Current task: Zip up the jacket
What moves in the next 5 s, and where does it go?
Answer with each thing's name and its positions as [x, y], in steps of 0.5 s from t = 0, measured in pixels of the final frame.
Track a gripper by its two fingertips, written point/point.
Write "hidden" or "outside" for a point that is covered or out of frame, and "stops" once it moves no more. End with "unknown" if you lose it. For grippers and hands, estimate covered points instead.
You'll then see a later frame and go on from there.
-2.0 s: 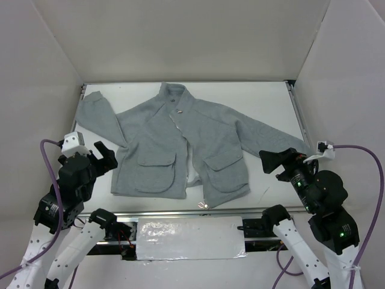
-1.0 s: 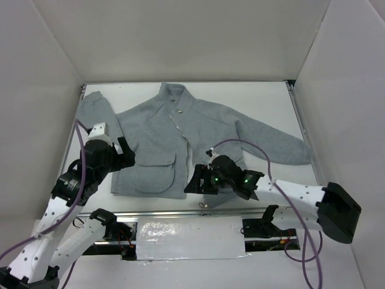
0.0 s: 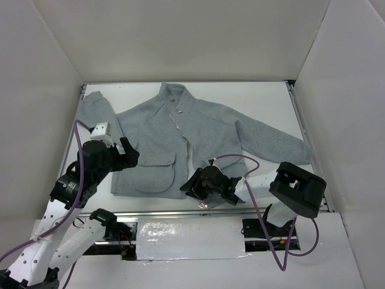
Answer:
robot's left gripper: [117, 156]/[138, 153] [118, 156]/[139, 153] [118, 156]/[139, 153] [119, 156]/[140, 153] [120, 155]/[141, 153] [132, 157]/[150, 157] [157, 182]/[166, 184] [158, 188]/[165, 188] [157, 192]/[165, 191] [159, 192]/[164, 191] [162, 192]/[162, 192]
robot's right gripper: [181, 188]/[187, 193] [177, 177]/[186, 180] [185, 168]/[195, 168] [184, 172]/[193, 172] [181, 174]/[183, 174] [176, 166]/[176, 166] [169, 166]/[169, 166] [165, 172]/[165, 172] [162, 171]/[162, 171] stops

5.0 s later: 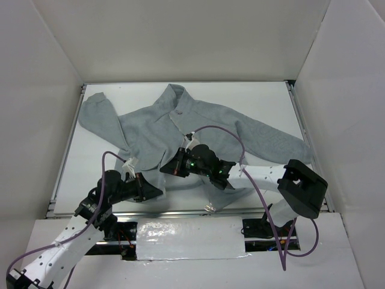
robot's left gripper: [161, 192]/[162, 192] [163, 191]/[164, 191] [169, 178]/[169, 178] [166, 171]/[166, 171] [167, 175]/[168, 175] [167, 176]/[168, 176] [168, 176]/[169, 176] [169, 177]/[169, 177] [168, 177]/[169, 177] [168, 176]/[168, 176] [169, 163]/[169, 163]
robot's right gripper: [161, 170]/[161, 170] [168, 167]/[177, 168] [201, 181]/[212, 180] [215, 204]/[227, 201] [215, 203]/[227, 199] [214, 205]/[225, 201] [214, 205]/[224, 202] [215, 206]/[225, 204] [218, 205]/[218, 205] [195, 197]/[195, 197] [188, 178]/[188, 178]

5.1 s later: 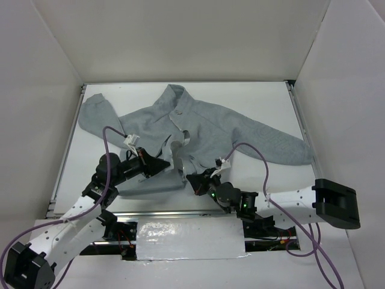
robot's left gripper: [169, 162]/[169, 162] [166, 156]/[167, 157] [166, 158]/[167, 159] [166, 159]/[166, 160] [166, 160]/[167, 160] [167, 161]/[167, 161] [168, 165]/[168, 166] [170, 168]/[170, 168] [171, 177]/[171, 177] stops
robot's right gripper: [188, 175]/[188, 175] [183, 172]/[183, 172] [180, 167]/[180, 167] [179, 166]/[179, 166] [179, 165]/[179, 165] [178, 164]/[178, 164] [178, 166]/[178, 166] [178, 165]/[178, 165] [177, 176]/[183, 174] [173, 186]/[184, 179] [178, 199]/[186, 193]

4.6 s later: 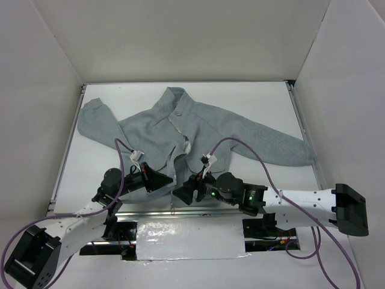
robot's left gripper: [172, 178]/[172, 178] [168, 173]/[168, 173] [156, 173]/[156, 173] [157, 180]/[157, 180] [158, 181]/[159, 181] [158, 181]/[159, 181] [158, 181]/[159, 181] [158, 182]/[159, 182] [159, 182]/[160, 182] [167, 166]/[168, 167] [168, 161]/[168, 161]
robot's right gripper: [173, 192]/[184, 184] [179, 199]/[187, 194] [171, 206]/[181, 202] [176, 205]/[186, 201] [176, 203]/[184, 200] [175, 201]/[182, 199] [171, 199]/[180, 196] [173, 200]/[179, 198] [183, 197]/[184, 197] [193, 179]/[193, 179] [187, 169]/[187, 169]

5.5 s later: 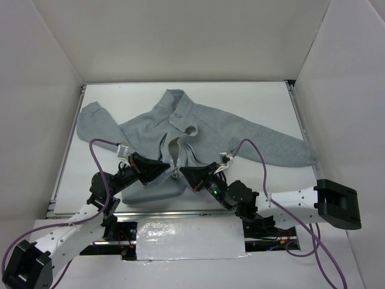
robot's left gripper: [168, 163]/[169, 164] [168, 163]/[168, 164] [168, 163]/[168, 164] [167, 163]/[168, 163] [167, 162]/[168, 163] [168, 162]/[168, 163] [167, 162]/[168, 163] [168, 163]/[168, 164] [170, 167]/[171, 168] [170, 168]/[171, 168] [170, 178]/[171, 179]
robot's right gripper: [181, 168]/[182, 167] [180, 167]/[180, 167] [180, 168]/[180, 168] [180, 170]/[180, 170] [180, 170]/[180, 170] [181, 169]/[181, 169] [180, 168]/[180, 168] [180, 165]/[180, 165] [179, 165]/[180, 164] [178, 167]/[179, 167] [173, 178]/[174, 177]

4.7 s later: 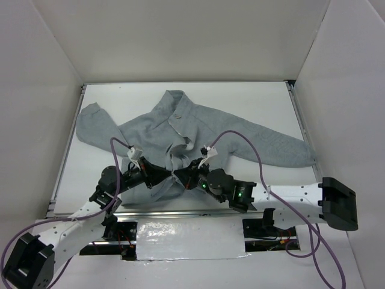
robot's left gripper: [171, 171]/[172, 172] [170, 177]/[171, 178] [178, 186]/[178, 187] [179, 187]/[180, 187] stops
robot's right gripper: [176, 171]/[176, 171] [176, 179]/[176, 179] [183, 187]/[184, 187] [186, 185]/[187, 185] [181, 187]/[189, 185] [179, 191]/[188, 188] [182, 204]/[190, 203] [181, 199]/[187, 198] [183, 196]/[185, 196] [180, 194]/[180, 194] [180, 196]/[180, 196]

